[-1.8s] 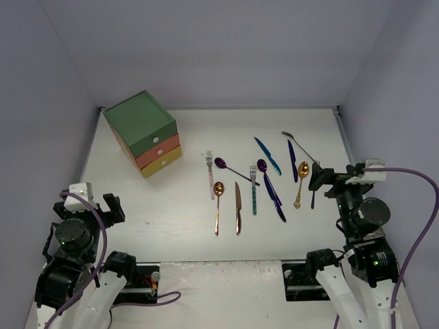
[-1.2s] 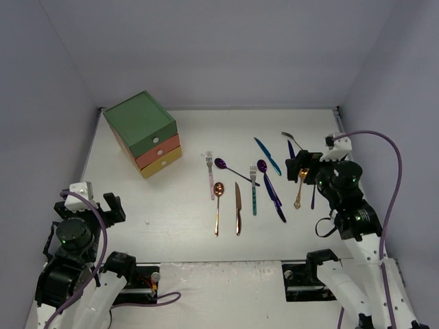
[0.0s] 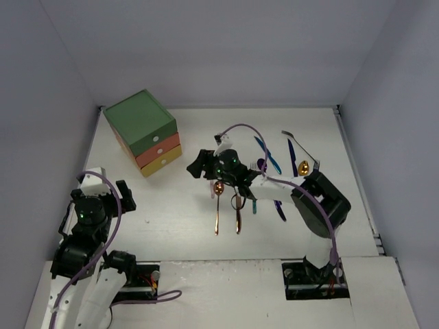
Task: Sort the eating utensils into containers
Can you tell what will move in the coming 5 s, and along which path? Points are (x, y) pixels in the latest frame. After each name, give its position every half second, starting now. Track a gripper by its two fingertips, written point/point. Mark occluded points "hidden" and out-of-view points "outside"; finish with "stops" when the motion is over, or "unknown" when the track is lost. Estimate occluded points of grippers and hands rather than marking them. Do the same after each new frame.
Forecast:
yellow drawer: (158, 160) (158, 160) (158, 160) (158, 160) (158, 160) (158, 160) (159, 161) (162, 164) (165, 166) (168, 169) (171, 172)
robot's right gripper: (188, 169)/(200, 169) (167, 166)/(177, 167) (161, 166)/(170, 166) (158, 164)/(166, 164) (159, 166)/(165, 167) (158, 163)/(164, 163) (159, 162)/(163, 162) (161, 162)/(163, 162) (171, 172)/(173, 172) (180, 179)/(182, 179) (183, 183)/(188, 183)

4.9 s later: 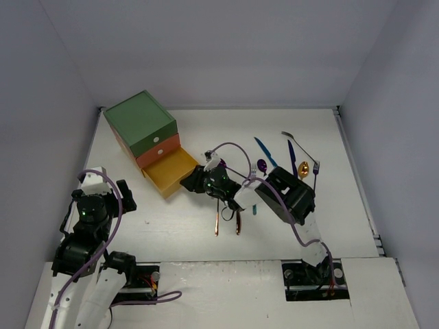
copper knife: (238, 208) (238, 208) (238, 208) (238, 208) (238, 208) (236, 204) (219, 179) (189, 154) (177, 159) (172, 160) (171, 165)
robot's right gripper: (181, 182)/(184, 182) (190, 177)/(200, 176) (227, 185)/(240, 184) (235, 209)/(245, 208) (236, 212)/(241, 211) (235, 211)/(237, 211) (221, 182)/(223, 182) (187, 156)/(188, 156) (174, 163)/(175, 164) (167, 159)/(168, 159) (164, 168)/(169, 169)

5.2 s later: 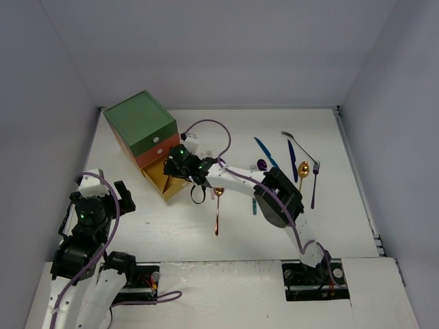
robot's left gripper: (103, 198)/(128, 192) (105, 198)/(130, 192) (144, 169)/(159, 171) (168, 161)/(180, 165) (172, 165)/(179, 167) (174, 168)/(176, 168) (173, 171)/(173, 171) (171, 175)/(171, 175) (168, 175)/(176, 177) (175, 163)/(187, 164) (144, 146)/(168, 146)
robot's right gripper: (165, 168)/(173, 169) (204, 149)/(215, 149) (259, 164)/(269, 164) (269, 172)/(281, 172) (270, 177)/(282, 177) (270, 179)/(283, 179) (271, 180)/(283, 180) (271, 180)/(283, 180) (271, 180)/(283, 180) (270, 180)/(283, 180) (270, 192)/(282, 193)

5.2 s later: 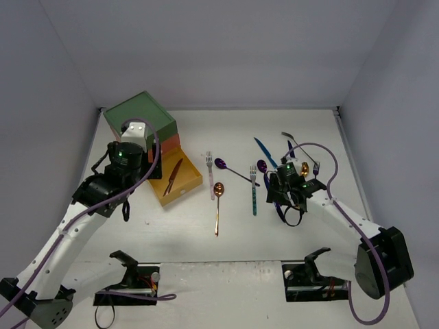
dark blue knife: (274, 197) (274, 197) (271, 197) (264, 196) (263, 193) (262, 192) (263, 192) (264, 195) (259, 188) (216, 162) (178, 164)
robot's left gripper: (133, 162)/(157, 163) (127, 180)/(151, 181) (125, 181)/(149, 182) (124, 181)/(148, 182) (124, 181)/(147, 182) (123, 181)/(147, 181) (123, 181)/(147, 181) (123, 181)/(146, 181) (122, 181)/(146, 181) (120, 181)/(144, 181) (117, 182)/(141, 181)
robot's right gripper: (270, 199)/(282, 200) (270, 207)/(283, 210) (268, 209)/(276, 211) (260, 208)/(267, 209) (261, 198)/(265, 199) (260, 194)/(262, 195) (260, 195)/(262, 195) (261, 196)/(263, 196) (261, 190)/(262, 190) (213, 161)/(215, 161) (173, 167)/(174, 167)

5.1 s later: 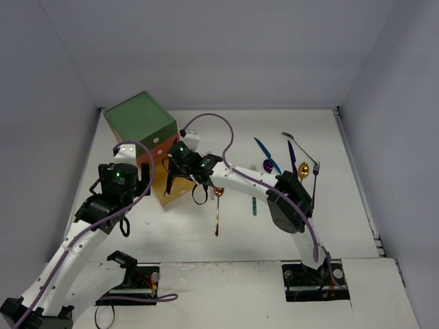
dark blue knife: (171, 167) (168, 168) (167, 176) stops
dark blue knife: (293, 161) (293, 161) (293, 161) (293, 161) (293, 161) (293, 161) (292, 161) (289, 155) (256, 151) (189, 160) (169, 170)
robot's right gripper: (170, 167)/(171, 167) (164, 170)/(165, 170) (165, 171)/(172, 171) (251, 140)/(261, 143) (288, 158)/(299, 161) (288, 163)/(296, 165) (290, 164)/(296, 164) (289, 163)/(290, 163) (267, 142)/(268, 142) (182, 164)/(183, 164) (165, 174)/(166, 174)

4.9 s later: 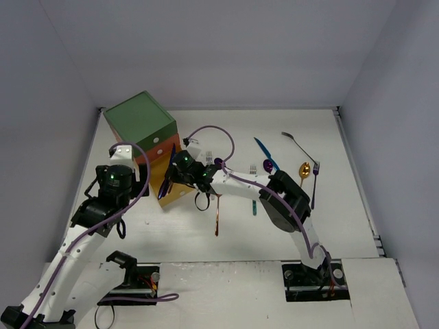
teal knife: (268, 156) (268, 156) (268, 156) (268, 156) (268, 156) (268, 156) (269, 155) (271, 155) (272, 154) (228, 144) (192, 150)
robot's right gripper: (166, 174)/(167, 174) (157, 171)/(167, 173) (216, 141)/(228, 140) (277, 150)/(290, 150) (279, 172)/(291, 172) (273, 168)/(284, 168) (267, 159)/(277, 158) (269, 156)/(270, 156) (272, 158)/(273, 158) (227, 146)/(228, 146) (172, 167)/(173, 167)

